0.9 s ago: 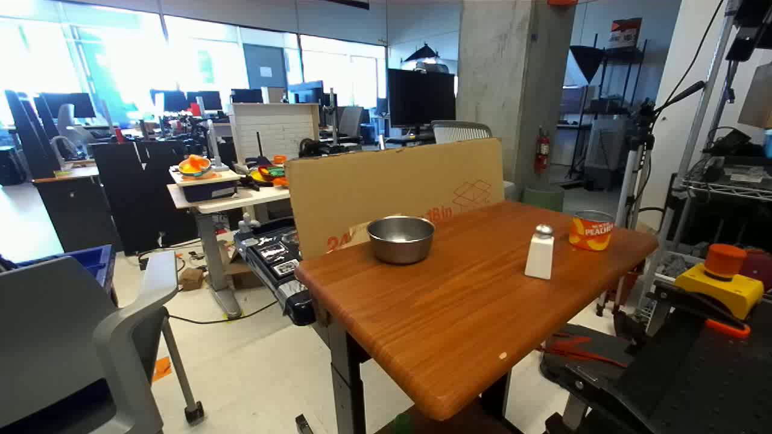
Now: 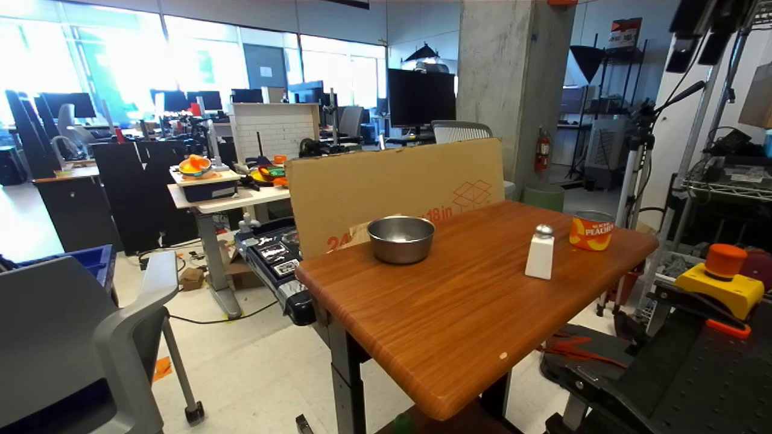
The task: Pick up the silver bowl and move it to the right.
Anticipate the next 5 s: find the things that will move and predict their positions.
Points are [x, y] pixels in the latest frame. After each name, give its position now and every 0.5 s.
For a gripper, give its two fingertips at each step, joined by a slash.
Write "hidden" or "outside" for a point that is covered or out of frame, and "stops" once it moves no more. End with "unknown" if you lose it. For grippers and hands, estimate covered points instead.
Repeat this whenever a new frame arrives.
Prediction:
silver bowl: [401, 239] [401, 239] [401, 239] [401, 239] [401, 239] [401, 239] [400, 240] [406, 217] [436, 185] [492, 186] [548, 187]
gripper: [706, 65]/[677, 73] [576, 113]/[545, 119] [510, 146]/[478, 153] [471, 173]/[440, 183] [448, 203]/[416, 216] [444, 223]/[415, 237] [428, 230]/[416, 235] [427, 203]/[425, 204] [456, 125]/[455, 125] [542, 135]/[540, 136] [566, 166]/[564, 166]

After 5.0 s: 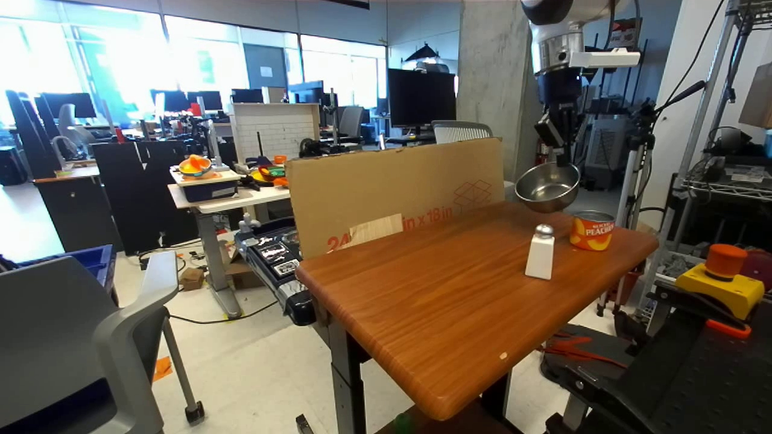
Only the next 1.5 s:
silver bowl: [548, 187] [539, 192] [533, 199] [533, 206]
gripper: [566, 166]/[564, 166] [557, 175]/[556, 176] [548, 184]/[546, 184] [548, 177]/[537, 180]

